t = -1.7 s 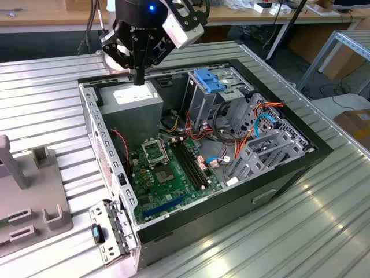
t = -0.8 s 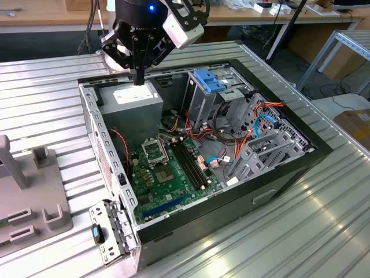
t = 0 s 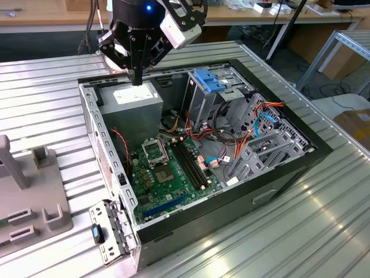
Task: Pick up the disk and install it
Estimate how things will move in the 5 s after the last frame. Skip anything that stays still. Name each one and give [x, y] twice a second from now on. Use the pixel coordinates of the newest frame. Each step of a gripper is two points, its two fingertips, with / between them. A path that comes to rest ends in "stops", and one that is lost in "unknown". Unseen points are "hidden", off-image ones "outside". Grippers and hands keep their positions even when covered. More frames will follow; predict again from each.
black robot gripper: [134, 83]/[139, 85] [131, 84]/[136, 85] [128, 84]/[134, 86] [125, 85]/[131, 86] [122, 85]/[128, 87] [119, 86]/[124, 87] [115, 86]/[121, 87] [112, 87]/[118, 88] [110, 87]/[115, 88] [108, 88]/[114, 89] [106, 88]/[112, 89]

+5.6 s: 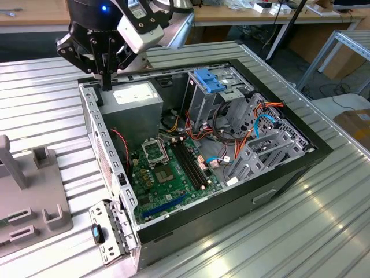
black robot gripper: [103, 89]/[109, 90] [100, 89]/[106, 90] [96, 90]/[102, 91] [92, 91]/[98, 92] [87, 92]/[94, 92] [83, 92]/[89, 93] [78, 93]/[84, 94] [77, 93]/[84, 94] [76, 93]/[83, 94] stops

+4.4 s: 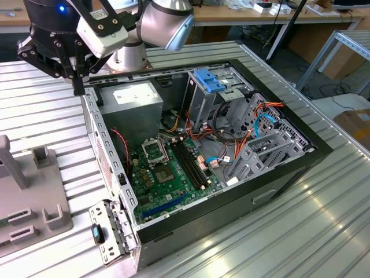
black robot gripper: [75, 94]/[82, 94] [74, 94]/[81, 95] [70, 95]/[77, 95] [64, 96]/[72, 96] [58, 97]/[66, 97] [50, 98]/[57, 99] [40, 100]/[48, 100] [31, 102]/[39, 102] [21, 103]/[29, 104] [13, 105]/[22, 105] [8, 106]/[17, 106]

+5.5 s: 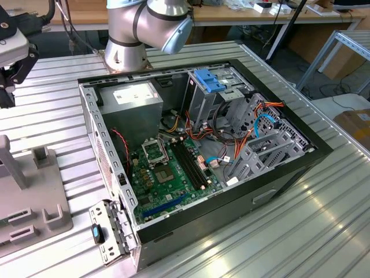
black robot gripper: [3, 107]/[12, 107] [0, 108]/[2, 108] outside outside outside outside outside outside outside outside outside

